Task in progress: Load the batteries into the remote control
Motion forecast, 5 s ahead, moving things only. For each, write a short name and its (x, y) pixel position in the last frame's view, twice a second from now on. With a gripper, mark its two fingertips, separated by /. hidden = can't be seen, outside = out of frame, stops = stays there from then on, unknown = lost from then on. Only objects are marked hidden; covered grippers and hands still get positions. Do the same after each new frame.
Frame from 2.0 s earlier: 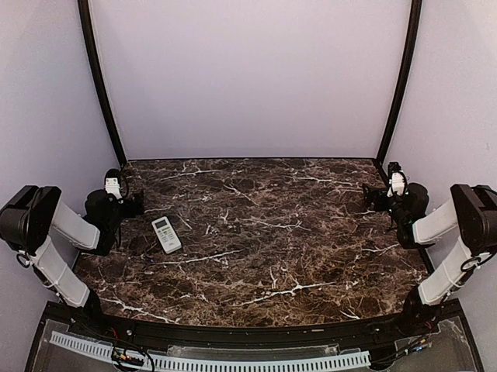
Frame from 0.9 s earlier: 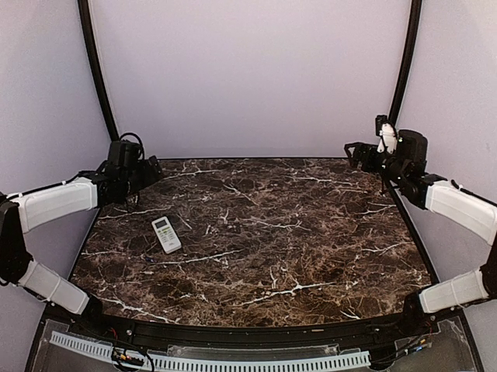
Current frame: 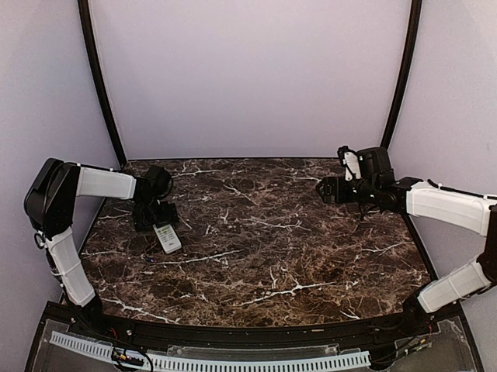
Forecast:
white remote control: (166, 235) (166, 235) (166, 235) (167, 235) (165, 236) (177, 207) (230, 172) (243, 165) (244, 167) (244, 163) (244, 155)
robot's left gripper: (147, 229)/(174, 222) (154, 226)/(175, 221) (154, 230)/(174, 224) (157, 228)/(174, 223) (158, 228)/(173, 224) (171, 186)/(188, 184) (232, 139)/(243, 153) (243, 128)/(249, 151) (244, 130)/(250, 154) (212, 115)/(232, 145) (221, 130)/(249, 145)
robot's right gripper: (317, 187)/(342, 186) (318, 188)/(343, 186) (319, 188)/(346, 186) (322, 188)/(349, 186) (323, 187)/(350, 185) (313, 179)/(336, 172) (273, 181)/(268, 148) (246, 213)/(230, 171) (236, 198)/(228, 174) (239, 177)/(248, 159) (240, 166)/(256, 150)

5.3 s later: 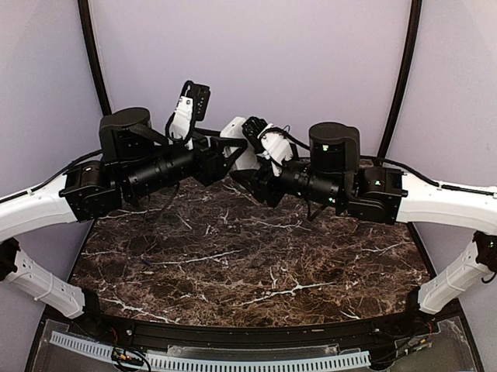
white remote control: (244, 150) (242, 145) (240, 140) (237, 139) (223, 139) (209, 138) (204, 138) (203, 139) (199, 139) (193, 139) (196, 141)
white battery cover: hidden hidden (260, 164) (258, 162) (244, 158) (230, 155) (226, 154) (225, 155) (221, 154) (215, 153) (218, 155)
robot's left gripper: (230, 136)/(246, 143) (239, 138)/(243, 139) (231, 128)/(235, 128) (231, 128)/(234, 128) (218, 133)/(222, 132) (194, 126)/(196, 123) (191, 130)/(193, 126) (190, 130)/(192, 126) (179, 127)/(181, 123) (179, 130)/(180, 125) (188, 135)/(189, 130)
robot's right gripper: (231, 173)/(247, 155) (236, 175)/(257, 151) (237, 169)/(258, 143) (237, 168)/(255, 145) (230, 174)/(256, 137) (236, 193)/(254, 144) (220, 192)/(228, 150) (216, 177)/(221, 151) (222, 164)/(225, 154) (226, 176)/(230, 149) (213, 166)/(217, 140)

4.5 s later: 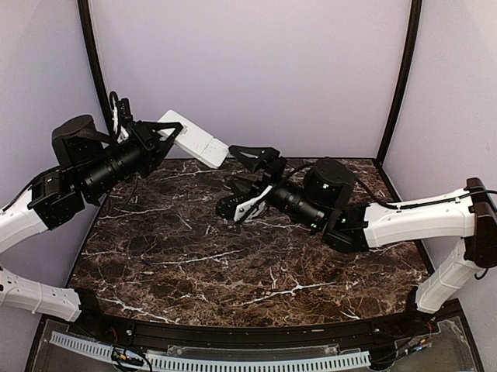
white remote control: (193, 139) (196, 141) (199, 144) (201, 146) (204, 151) (195, 147) (177, 133) (179, 133) (180, 135) (180, 137) (170, 138)
white battery cover: (215, 153) (218, 155) (222, 158) (224, 160) (227, 164) (218, 159) (200, 143) (202, 143) (204, 146) (210, 152) (234, 150)
robot's left gripper: (179, 130)/(180, 125) (188, 135)/(189, 130) (188, 135)/(189, 130) (186, 135)/(187, 130) (188, 140)/(189, 135) (188, 144)/(189, 139) (157, 124)/(158, 119) (166, 128)/(167, 123) (167, 128)/(168, 123) (168, 132)/(169, 127) (155, 128)/(156, 123)
robot's right gripper: (226, 176)/(230, 149) (213, 166)/(217, 140) (212, 157)/(214, 149) (215, 155)/(216, 150) (218, 162)/(219, 157) (221, 169)/(222, 162) (225, 175)/(229, 153) (208, 154)/(210, 133) (205, 151)/(205, 146) (211, 158)/(211, 154) (231, 158)/(232, 155)

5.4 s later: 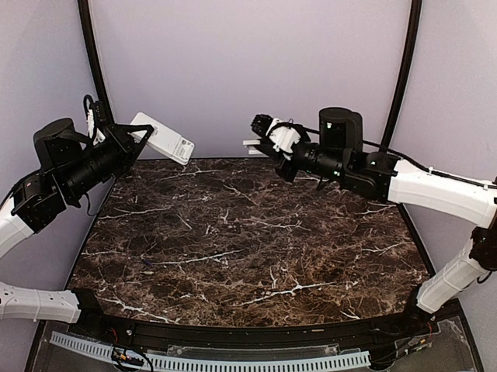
white remote control: (162, 139) (163, 145) (163, 149) (168, 151) (177, 153) (190, 156) (193, 156) (215, 213) (238, 276) (240, 279) (241, 279)
white battery cover: (256, 147) (293, 211) (306, 234) (310, 238) stops
robot's left gripper: (149, 132)/(151, 128) (152, 137)/(154, 133) (152, 141)/(155, 138) (152, 142)/(155, 139) (163, 142)/(166, 139) (184, 149)/(186, 147) (185, 145)/(188, 143) (138, 146)/(161, 136) (124, 163)/(154, 159) (119, 163)/(149, 159) (115, 161)/(145, 158)
robot's right gripper: (255, 147)/(256, 145) (298, 222)/(299, 223) (310, 236)/(311, 237) (313, 233)/(319, 234) (246, 179)/(268, 151) (173, 176)/(199, 141) (186, 168)/(202, 150) (224, 227)/(230, 207) (245, 290)/(244, 272) (245, 291)/(244, 274) (245, 291)/(245, 269)

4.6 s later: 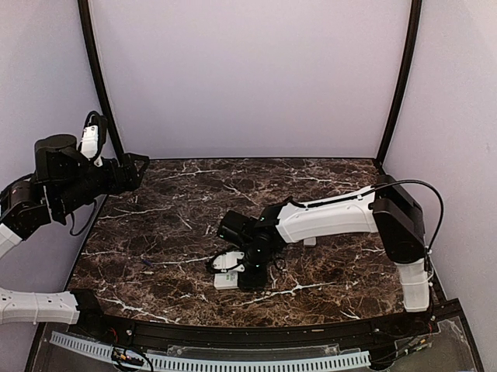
robot's left gripper: (118, 162)/(149, 159) (115, 160)/(146, 159) (151, 193)/(169, 221) (143, 248)/(142, 265) (147, 258)/(144, 271) (149, 257)/(147, 270) (148, 252)/(147, 267) (150, 261)/(149, 270) (150, 266)/(149, 274) (148, 271)/(148, 276) (152, 272)/(152, 273)
robot's right gripper: (245, 291)/(245, 273) (245, 292)/(244, 268) (235, 252)/(238, 224) (252, 271)/(254, 246) (254, 273)/(255, 247) stops

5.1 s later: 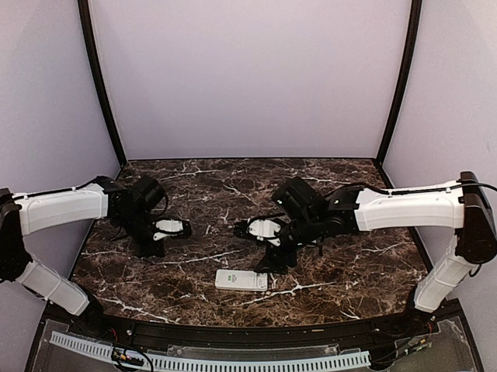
small gold battery: hidden (193, 189) (224, 188) (229, 191) (231, 194) (231, 195) (231, 195) (233, 192) (250, 199) (267, 238) (269, 245)
robot's left gripper: (163, 254)/(163, 256) (193, 188)/(194, 190) (225, 186)/(225, 187) (229, 188)/(230, 189) (232, 191)/(232, 192) (232, 191)/(232, 192) (232, 190)/(232, 191) (231, 185)/(234, 194) (214, 186)/(223, 209) (197, 234)/(200, 265) (216, 263)/(211, 294)
robot's right gripper: (256, 270)/(258, 245) (246, 207)/(255, 191) (238, 182)/(243, 176) (233, 180)/(236, 174) (225, 183)/(228, 179) (225, 183)/(228, 179) (226, 182)/(226, 181) (226, 180)/(227, 179) (247, 186)/(248, 185) (265, 232)/(266, 231) (267, 236)/(268, 236)

